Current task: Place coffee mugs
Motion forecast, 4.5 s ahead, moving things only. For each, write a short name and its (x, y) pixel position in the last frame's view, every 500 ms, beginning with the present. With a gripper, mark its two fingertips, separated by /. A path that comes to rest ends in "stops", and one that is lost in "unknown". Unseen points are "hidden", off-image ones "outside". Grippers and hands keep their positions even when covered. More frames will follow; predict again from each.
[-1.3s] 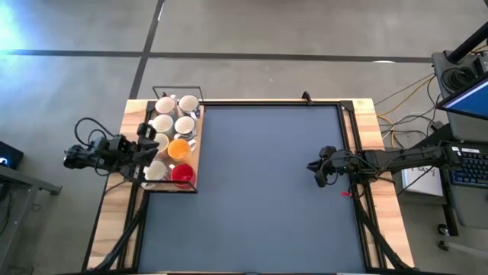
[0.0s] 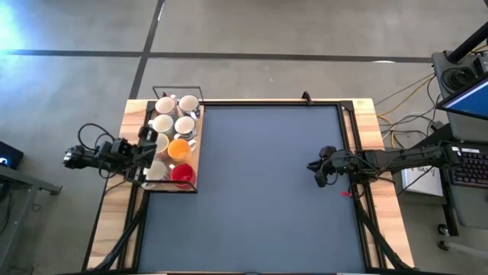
robot's left gripper: (157, 146)/(156, 150) (157, 118)/(156, 120) (151, 114)/(151, 115) (147, 111)/(147, 113) stops

